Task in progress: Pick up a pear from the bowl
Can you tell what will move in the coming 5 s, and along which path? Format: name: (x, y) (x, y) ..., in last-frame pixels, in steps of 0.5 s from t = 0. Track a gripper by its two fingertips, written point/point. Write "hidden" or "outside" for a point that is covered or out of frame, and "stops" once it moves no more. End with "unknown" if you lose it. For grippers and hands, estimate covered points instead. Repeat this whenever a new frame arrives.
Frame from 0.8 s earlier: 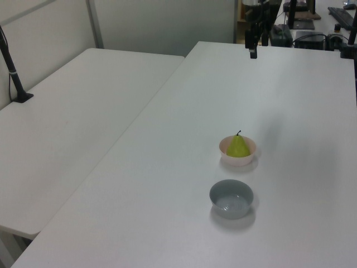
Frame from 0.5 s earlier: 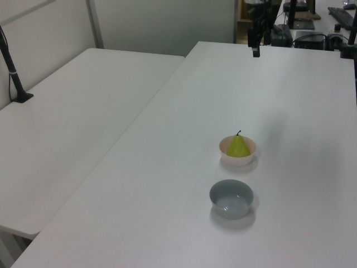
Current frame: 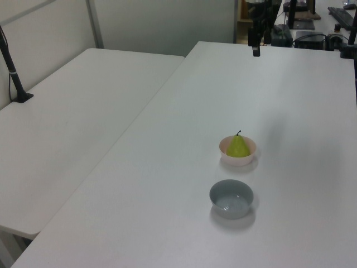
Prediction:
green pear: (238, 149) (238, 149) (238, 149) (238, 149) (238, 149) (239, 148) (240, 148) (239, 148) (240, 132) (243, 111) (248, 92)
gripper: (267, 45)/(257, 57) (261, 51)/(252, 61) (252, 63)/(247, 75) (248, 88)/(246, 102) (244, 111)/(242, 126) (243, 132)/(242, 148) (243, 140)/(243, 152) (243, 141)/(242, 152) (242, 127)/(242, 138) (247, 104)/(247, 114) (255, 82)/(254, 91)

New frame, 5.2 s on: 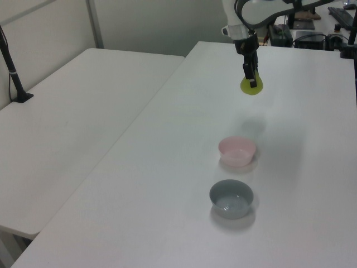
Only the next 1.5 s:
green pear: (252, 83) (248, 97) (248, 105) (249, 106)
gripper: (256, 79)/(254, 87) (254, 92)/(252, 101) (251, 98)/(249, 108) (249, 92)/(247, 105)

